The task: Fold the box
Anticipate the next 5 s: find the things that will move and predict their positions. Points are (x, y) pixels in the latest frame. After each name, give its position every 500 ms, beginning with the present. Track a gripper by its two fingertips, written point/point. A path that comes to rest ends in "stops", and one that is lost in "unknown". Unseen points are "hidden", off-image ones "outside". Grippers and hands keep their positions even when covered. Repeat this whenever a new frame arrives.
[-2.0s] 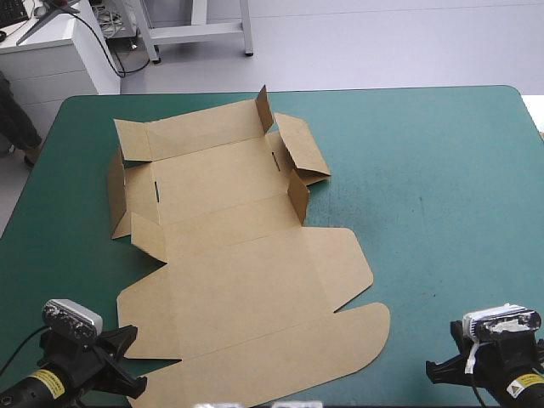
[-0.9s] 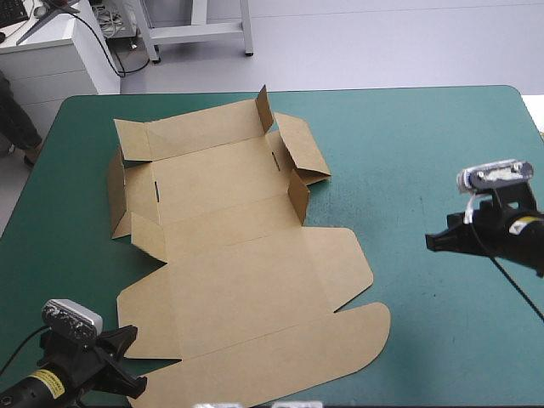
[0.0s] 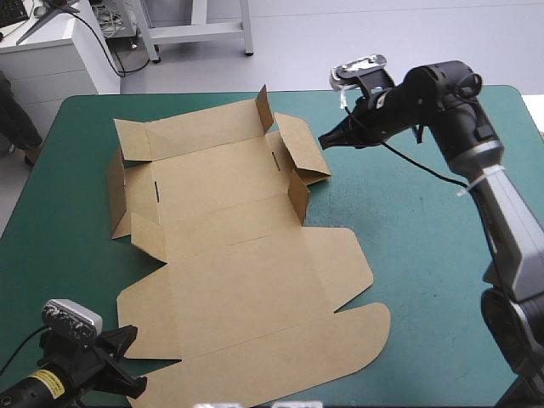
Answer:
brown cardboard box: (240, 253) (240, 253) (240, 253) (240, 253) (241, 253) (245, 253) (254, 255) (250, 262) (246, 267) (246, 282) (245, 290)
right gripper: (354, 146)/(374, 141) (334, 162)/(353, 155) (313, 178)/(332, 169) (292, 193)/(312, 183) (297, 195)/(309, 189) (302, 196)/(308, 193) (302, 188)/(307, 184) (292, 187)/(295, 183) (282, 187)/(285, 182) (270, 206)/(271, 200) (262, 213)/(263, 208)

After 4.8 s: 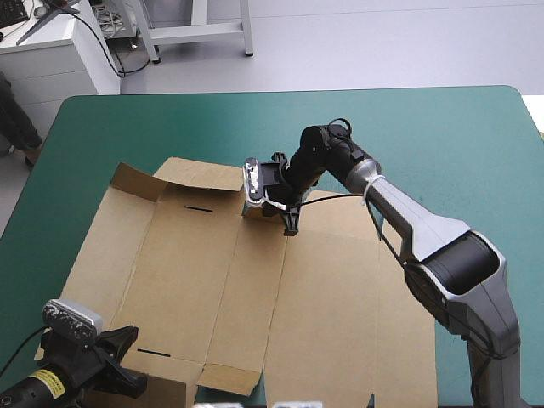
left gripper: (133, 327)/(137, 331) (133, 327)/(137, 331) (133, 327)/(137, 331) (133, 327)/(137, 331) (133, 327)/(137, 331) (138, 321)/(141, 325) (145, 272)/(148, 276) (124, 249)/(125, 252) (93, 240)/(89, 243) (62, 230)/(54, 234) (81, 258)/(68, 263)
right gripper: (267, 213)/(268, 208) (253, 212)/(253, 206) (258, 214)/(259, 194) (351, 180)/(365, 162) (423, 194)/(447, 176) (434, 258)/(460, 241) (434, 272)/(461, 255) stops

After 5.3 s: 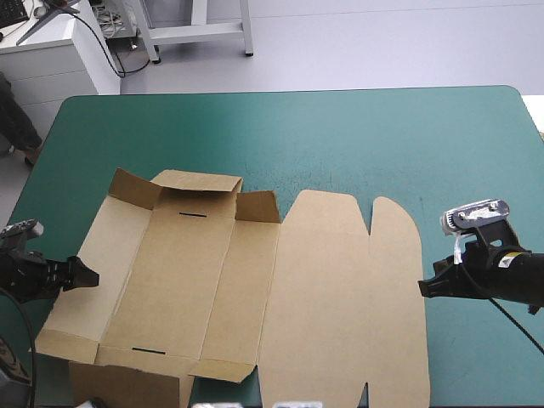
brown cardboard box: (241, 289) (241, 289) (243, 289) (246, 289) (249, 289) (258, 284) (286, 273) (317, 271) (332, 268) (332, 267) (336, 270)
left gripper: (98, 279)/(80, 285) (105, 278)/(88, 285) (107, 284)/(95, 290) (109, 291)/(101, 296) (111, 298)/(108, 301) (123, 277)/(120, 278) (169, 205)/(165, 203) (235, 167)/(233, 164) (286, 159)/(285, 155) (287, 159)/(286, 155) (294, 164)/(293, 160)
right gripper: (434, 272)/(461, 256) (434, 272)/(461, 256) (434, 271)/(461, 255) (434, 271)/(461, 255) (434, 270)/(461, 254) (434, 270)/(461, 254) (434, 271)/(460, 255) (434, 272)/(460, 256) (434, 271)/(460, 255) (431, 267)/(448, 256) (434, 234)/(442, 229)

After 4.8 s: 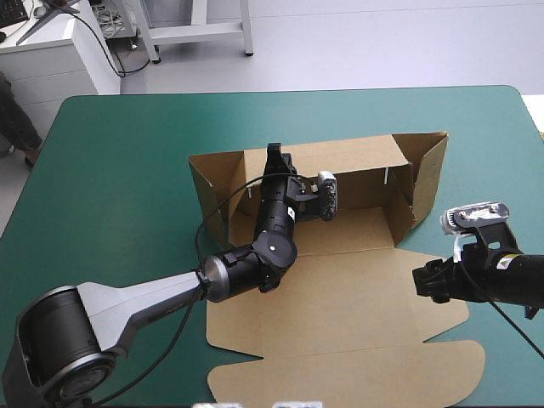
brown cardboard box: (332, 267) (341, 273) (342, 274) (342, 274) (341, 274) (339, 275) (337, 276) stops
left gripper: (287, 160)/(286, 156) (301, 169)/(300, 165) stops
right gripper: (428, 265)/(437, 260) (442, 200)/(447, 196) (440, 179)/(445, 176) (438, 159)/(442, 157) (435, 153)/(439, 151) (431, 180)/(434, 178) (420, 202)/(422, 198) (420, 210)/(422, 207) (421, 220)/(423, 216) (401, 215)/(402, 210) (392, 217)/(394, 213)

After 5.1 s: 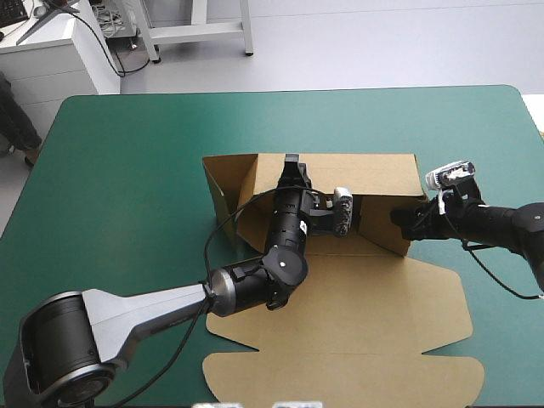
brown cardboard box: (334, 278) (337, 269) (328, 269) (326, 270) (326, 272) (326, 273) (322, 271) (317, 271) stops
left gripper: (302, 169)/(301, 165) (300, 168)/(299, 164) (299, 168)/(298, 164) (302, 178)/(299, 161) (307, 189)/(300, 156) (312, 201)/(301, 152) (219, 171)/(183, 144) (136, 154)/(91, 148) (114, 165)/(86, 163) (110, 176)/(99, 175) (110, 178)/(103, 177)
right gripper: (391, 218)/(393, 213) (398, 196)/(403, 192) (390, 196)/(395, 191) (389, 195)/(395, 190) (390, 193)/(397, 190) (392, 192)/(399, 190) (384, 182)/(391, 180) (374, 180)/(383, 178) (373, 166)/(390, 164) (375, 144)/(406, 141) (373, 172)/(408, 171)

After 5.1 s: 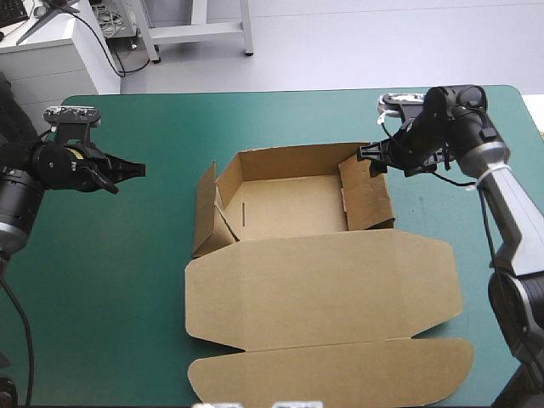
brown cardboard box: (315, 274) (323, 261) (331, 248) (338, 236) (330, 225) (321, 231) (310, 241) (298, 248) (280, 257) (268, 264) (273, 269)
left gripper: (110, 178)/(104, 177) (123, 181)/(118, 172) (136, 184)/(132, 167) (148, 187)/(146, 162) (182, 169)/(169, 157) (206, 157)/(199, 169) (222, 156)/(215, 177) (224, 159)/(214, 181) (212, 177)/(199, 192) (203, 196)/(185, 200) (198, 199)/(189, 201)
right gripper: (372, 175)/(408, 174) (385, 170)/(414, 168) (398, 164)/(420, 162) (411, 159)/(427, 157) (412, 147)/(427, 146) (398, 151)/(413, 151) (379, 158)/(394, 157) (361, 161)/(375, 159) (339, 167)/(352, 164) (327, 174)/(339, 172) (336, 179)/(345, 177)

